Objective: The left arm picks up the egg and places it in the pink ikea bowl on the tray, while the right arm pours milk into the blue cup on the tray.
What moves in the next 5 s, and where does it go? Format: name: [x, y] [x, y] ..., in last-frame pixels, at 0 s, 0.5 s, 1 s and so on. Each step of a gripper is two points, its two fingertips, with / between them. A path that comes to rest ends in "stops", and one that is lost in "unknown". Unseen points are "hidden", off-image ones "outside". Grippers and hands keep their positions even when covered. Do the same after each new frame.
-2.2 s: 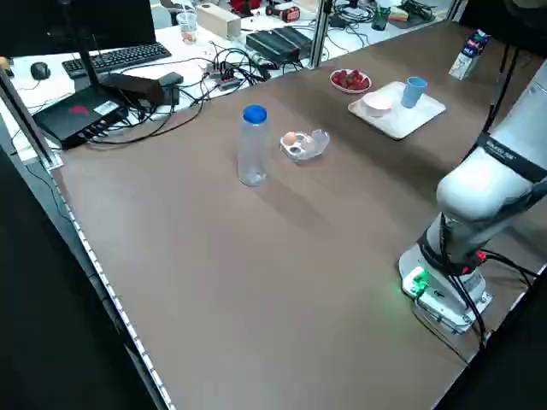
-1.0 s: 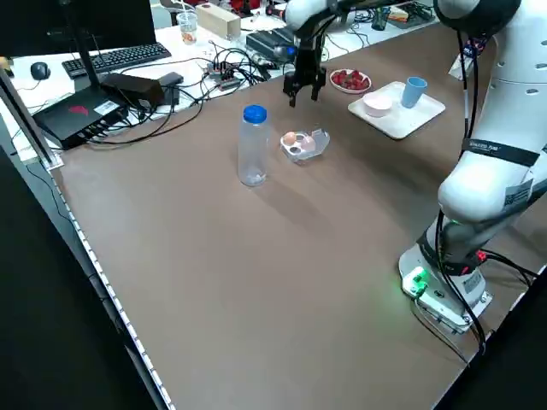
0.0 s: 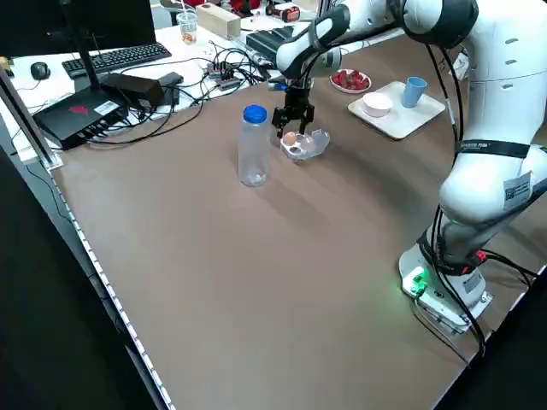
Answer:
brown egg: [290, 138] [290, 138] [290, 138] [294, 135] [313, 119] [331, 103] [349, 92] [368, 96] [384, 100] [382, 105] [381, 107]
left gripper: [279, 138]/[302, 134] [281, 139]/[300, 136] [283, 140]/[298, 137] [288, 138]/[300, 135] [307, 122]/[318, 119] [326, 106]/[336, 103] [345, 96]/[354, 92] [366, 99]/[372, 94] [383, 102]/[387, 96] [380, 99]/[385, 92] [365, 84]/[376, 78]

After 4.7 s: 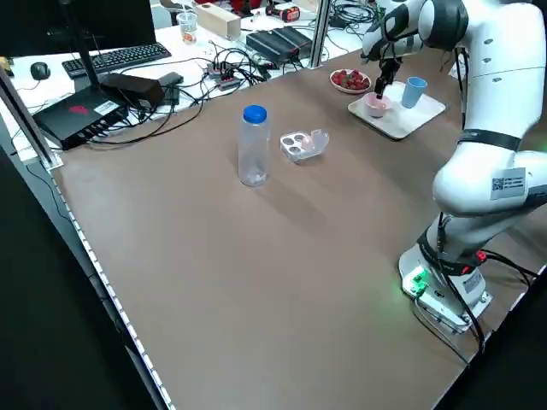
blue and white milk carton: [469, 55] [469, 55] [469, 55] [469, 55] [468, 52] [466, 50] [466, 35] [466, 23] [462, 25] [459, 33] [457, 43]
left gripper: [379, 98]/[385, 91] [353, 71]/[369, 66] [330, 45]/[354, 43] [327, 27]/[353, 25] [323, 22]/[349, 18] [318, 20]/[344, 15] stops
right gripper: outside outside [471, 38]/[491, 48] [466, 48]/[482, 59] [463, 48]/[478, 58] [461, 45]/[475, 54] [461, 32]/[475, 40] [461, 21]/[474, 27] [461, 22]/[470, 29] [460, 28]/[468, 36] [457, 36]/[465, 44]

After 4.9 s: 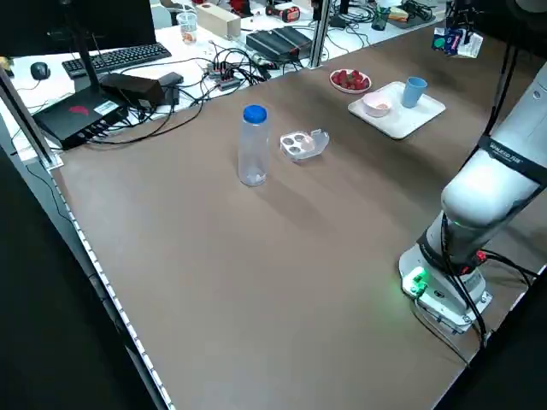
blue and white milk carton: [457, 42] [453, 48] [449, 54] [451, 45] [454, 36] [466, 27] [479, 19] [481, 29] [482, 39] [482, 47] [480, 51]
right gripper: [457, 35]/[466, 44] [453, 41]/[462, 49] [450, 46]/[457, 55] [452, 38]/[459, 46] [454, 30]/[462, 38] [463, 23]/[474, 31] [472, 17]/[486, 24] [475, 27]/[489, 34] [476, 36]/[490, 44] [475, 43]/[490, 52] [474, 47]/[488, 56]

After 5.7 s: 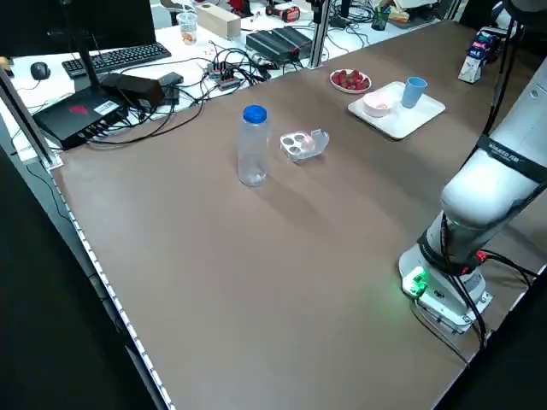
right gripper: [471, 53]/[485, 62] [469, 54]/[486, 64] [466, 56]/[487, 65] [466, 56]/[489, 65] [468, 53]/[491, 62] [471, 47]/[494, 56] [473, 41]/[498, 49] [473, 31]/[497, 38] [472, 19]/[495, 24] [471, 13]/[493, 17] outside

